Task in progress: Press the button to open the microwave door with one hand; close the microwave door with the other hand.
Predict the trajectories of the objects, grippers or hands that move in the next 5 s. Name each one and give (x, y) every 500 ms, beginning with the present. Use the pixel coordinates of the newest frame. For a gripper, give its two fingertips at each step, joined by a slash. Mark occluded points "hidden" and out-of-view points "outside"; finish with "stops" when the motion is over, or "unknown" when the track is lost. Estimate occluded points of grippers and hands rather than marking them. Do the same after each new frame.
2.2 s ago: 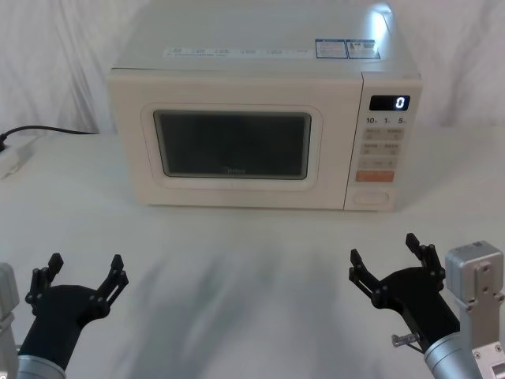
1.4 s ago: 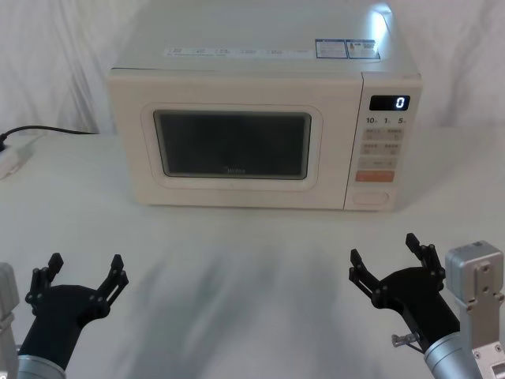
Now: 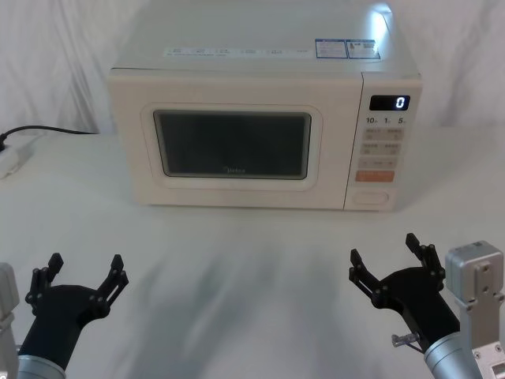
right gripper: (354, 251)/(410, 235) (361, 248)/(403, 235) (373, 246)/(391, 240) (382, 246)/(387, 245) (383, 242)/(389, 240) (383, 238)/(390, 236) (383, 227)/(389, 225) (383, 214)/(389, 213) (380, 210)/(385, 208) (374, 206)/(380, 206) (369, 203)/(374, 202)

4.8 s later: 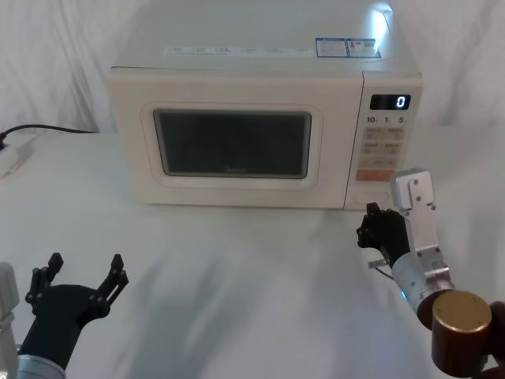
white microwave door: (238, 140) (238, 140) (238, 140) (238, 140) (238, 140) (238, 140) (215, 168) (191, 196) (171, 213) (155, 224) (155, 224)
right gripper: (369, 205)/(375, 204) (368, 201)/(373, 200) (368, 198)/(374, 198) (369, 196)/(375, 196) (370, 194)/(376, 193) (370, 193)/(376, 192) (365, 192)/(370, 191) (360, 192)/(365, 190) (359, 197)/(365, 195) (362, 206)/(368, 205) (372, 213)/(393, 209)

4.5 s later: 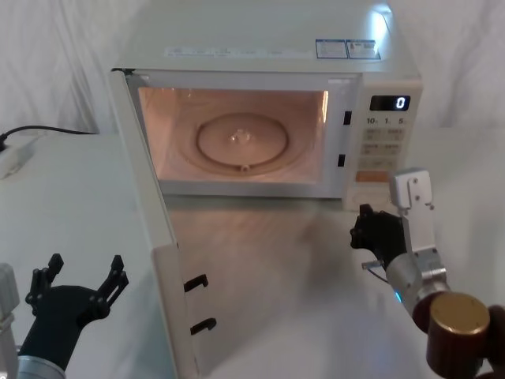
right gripper: (362, 206)/(368, 205) (372, 213)/(393, 209) (382, 220)/(417, 212) (390, 225)/(436, 215) (395, 226)/(444, 216) (401, 227)/(452, 218) (404, 228)/(457, 219) stops

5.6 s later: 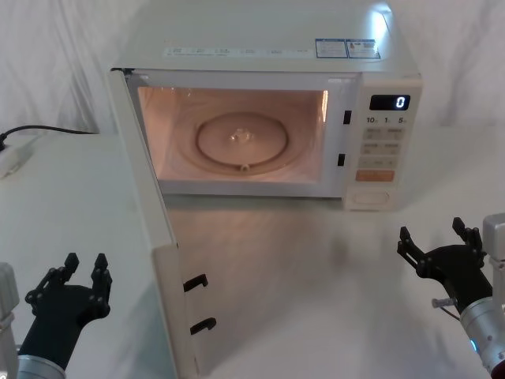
white microwave door: (155, 224) (155, 224) (155, 224) (155, 224) (161, 220) (167, 216) (174, 212) (203, 200) (221, 183) (231, 169) (236, 159)
left gripper: (73, 254)/(102, 255) (83, 258)/(88, 258) (77, 255)/(84, 255) (61, 227)/(67, 228) (90, 210)/(96, 212) (119, 193)/(125, 196) (148, 176)/(154, 179) (181, 167)/(186, 170) (202, 144)/(208, 145) (223, 123)/(229, 125) (229, 112)/(235, 113)

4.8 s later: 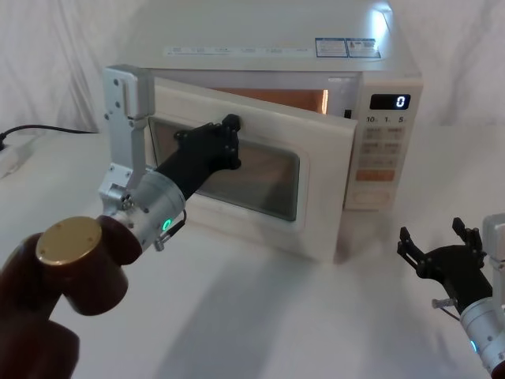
white microwave door: (234, 163) (238, 153) (238, 145) (237, 142) stops
left gripper: (230, 115)/(237, 117) (226, 106)/(232, 107) (230, 101)/(236, 102) (228, 98)/(234, 98) (226, 94)/(231, 95) (223, 93)/(228, 94) (216, 99)/(222, 101) (191, 115)/(204, 118) (138, 146)/(171, 152) (85, 176)/(137, 185) (60, 202)/(118, 210)

